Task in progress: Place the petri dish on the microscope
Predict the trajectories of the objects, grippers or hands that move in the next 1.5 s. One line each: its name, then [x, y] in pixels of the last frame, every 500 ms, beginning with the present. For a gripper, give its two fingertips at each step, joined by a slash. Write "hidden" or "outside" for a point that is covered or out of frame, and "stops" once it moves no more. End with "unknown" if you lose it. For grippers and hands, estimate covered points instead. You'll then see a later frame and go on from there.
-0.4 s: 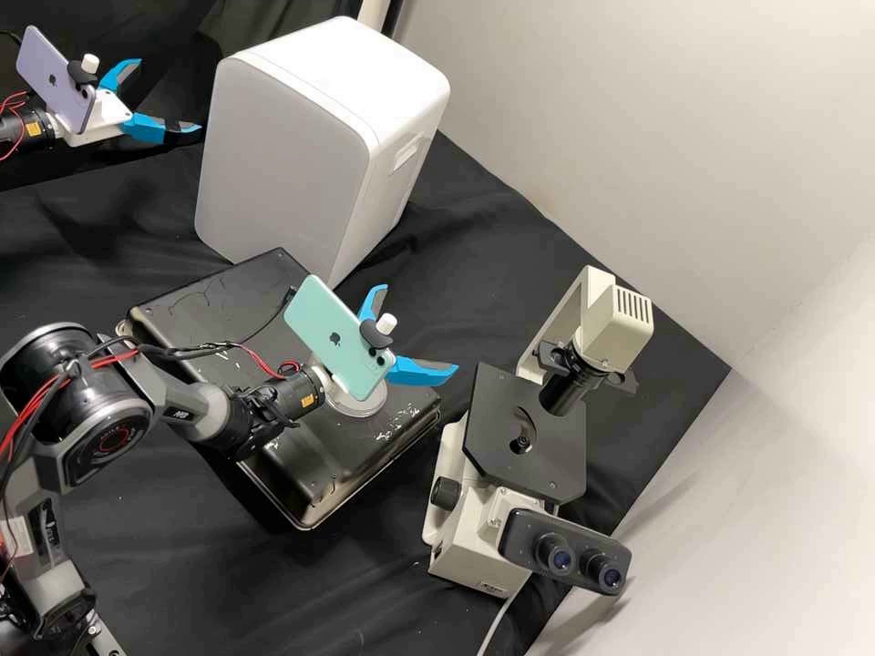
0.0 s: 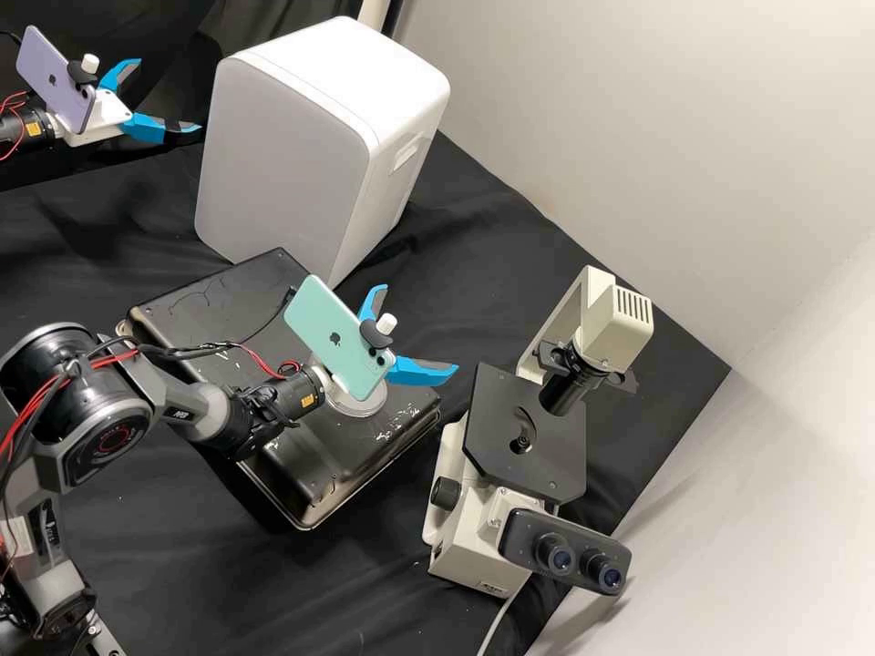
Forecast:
left gripper: [141, 60]/[201, 128] [133, 83]/[189, 153] [114, 106]/[162, 182] [108, 130]/[134, 220]

